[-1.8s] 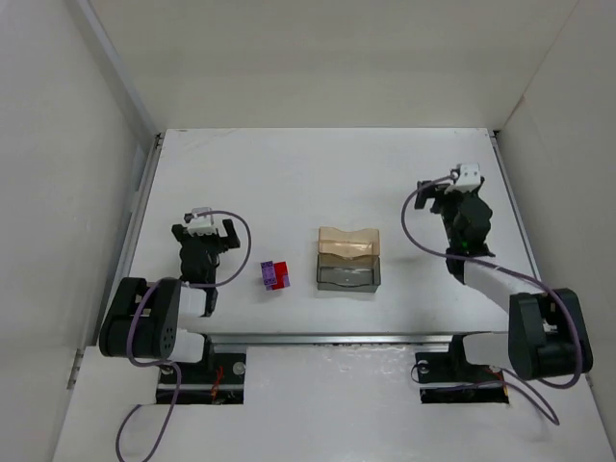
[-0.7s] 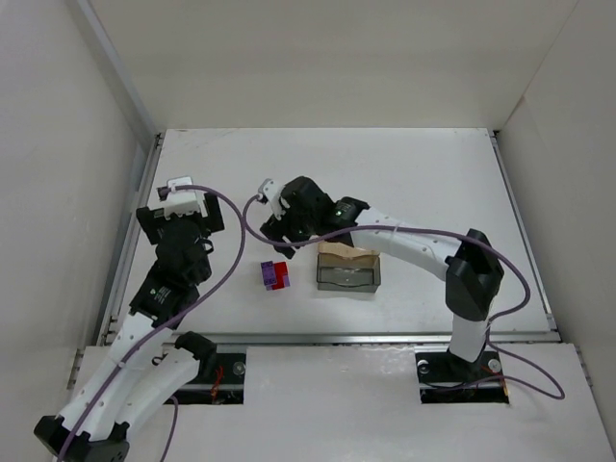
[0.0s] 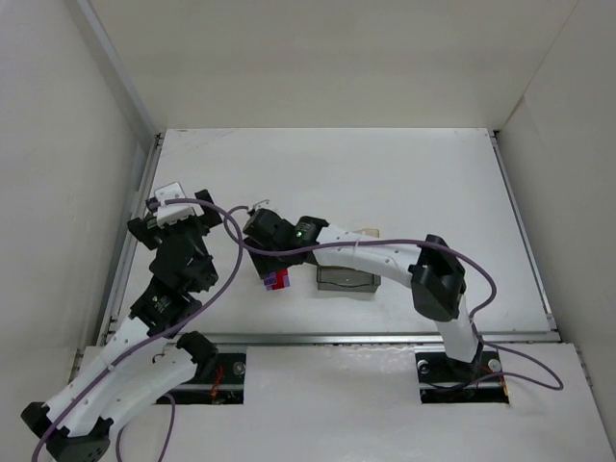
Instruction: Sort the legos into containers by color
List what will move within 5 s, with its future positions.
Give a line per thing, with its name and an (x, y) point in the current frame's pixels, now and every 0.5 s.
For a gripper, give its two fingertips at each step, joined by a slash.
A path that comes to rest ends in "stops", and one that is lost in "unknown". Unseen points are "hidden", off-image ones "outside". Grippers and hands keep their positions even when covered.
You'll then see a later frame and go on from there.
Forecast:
dark purple lego brick: (269, 273) (271, 275) (284, 267) (289, 236) (295, 226) (302, 230) (303, 232) (309, 218) (331, 219) (348, 234) (346, 246)
long red lego brick: (279, 272) (281, 273) (289, 265) (283, 233) hidden hidden hidden (294, 243) (291, 246) (292, 240) (294, 224)
red lego brick: (277, 282) (280, 280) (288, 272) (280, 237) hidden hidden hidden hidden hidden (295, 245) (296, 235)
light purple lego brick: (278, 284) (280, 282) (283, 274) hidden hidden hidden hidden hidden hidden (286, 252) (288, 243)
robot's left gripper: (151, 210)/(195, 193) (148, 215)/(192, 196) (170, 212)/(213, 205) (249, 222)/(277, 249) (276, 227)/(290, 245) (282, 226)/(292, 239) (282, 219)/(298, 240) (285, 223)/(293, 232) (280, 239)/(287, 248) (282, 232)/(290, 240) (282, 223)/(291, 230)
robot's right gripper: (262, 270)/(283, 259) (265, 270)/(276, 265) (270, 264)/(280, 261) (279, 212)/(286, 209) (287, 227)/(292, 222) (292, 226)/(296, 221) (292, 226)/(297, 221) (292, 224)/(297, 219) (339, 197)/(347, 194) (345, 235)/(351, 227) (334, 237)/(353, 214)

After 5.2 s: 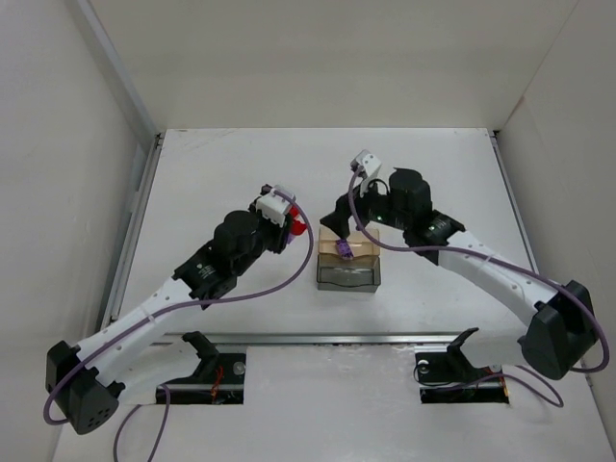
long red lego brick: (294, 217) (294, 207) (292, 204) (292, 198) (294, 169) (319, 236) (332, 271) (340, 274) (340, 280) stops
red lego brick: (296, 227) (295, 218) (294, 214) (294, 214) (297, 221) (372, 175) (387, 191) (369, 200) (352, 208) (349, 207) (343, 224)
light purple lego brick: (290, 237) (292, 228) (290, 227) (290, 226) (294, 232) (362, 184) (377, 200) (360, 210) (342, 218) (339, 218) hidden
robot's left gripper: (282, 215)/(291, 221) (282, 207)/(292, 212) (280, 205)/(291, 211) (280, 203)/(290, 208) (285, 171)/(296, 176) (310, 234)/(316, 244) (328, 265)/(329, 276) (330, 220)/(341, 256) (330, 200)/(349, 232) (338, 211)/(345, 220) (309, 229)/(317, 237)
robot's right gripper: (320, 220)/(339, 199) (296, 222)/(308, 212) (291, 219)/(299, 211) (291, 219)/(296, 214) (299, 227)/(305, 223) (369, 181)/(379, 182) (384, 198)/(395, 199) (365, 206)/(375, 204) (347, 218)/(356, 216) (346, 214)/(356, 212) (361, 203)/(370, 201)

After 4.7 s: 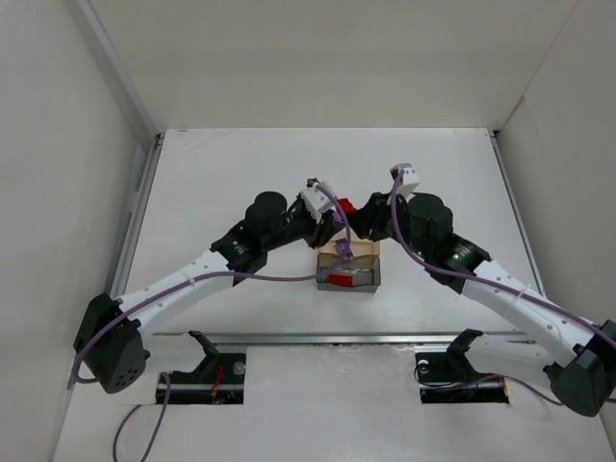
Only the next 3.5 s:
red lego brick: (346, 208) (340, 235) (334, 263) (337, 273) stops
light purple lego brick: (338, 219) hidden hidden hidden hidden (336, 242) (332, 249) (332, 249)
robot's left gripper: (335, 214)/(342, 223) (300, 233)/(308, 241) (280, 211)/(290, 216) (284, 205)/(294, 211) (324, 234)/(329, 243) (331, 215)/(345, 248) (254, 175)/(291, 180) (200, 225)/(234, 211)
robot's right gripper: (347, 213)/(356, 211) (359, 210)/(368, 209) (337, 268)/(345, 265) (331, 265)/(347, 258) (375, 226)/(396, 223) (378, 228)/(399, 225) (417, 182)/(447, 194) (469, 160)/(497, 182)

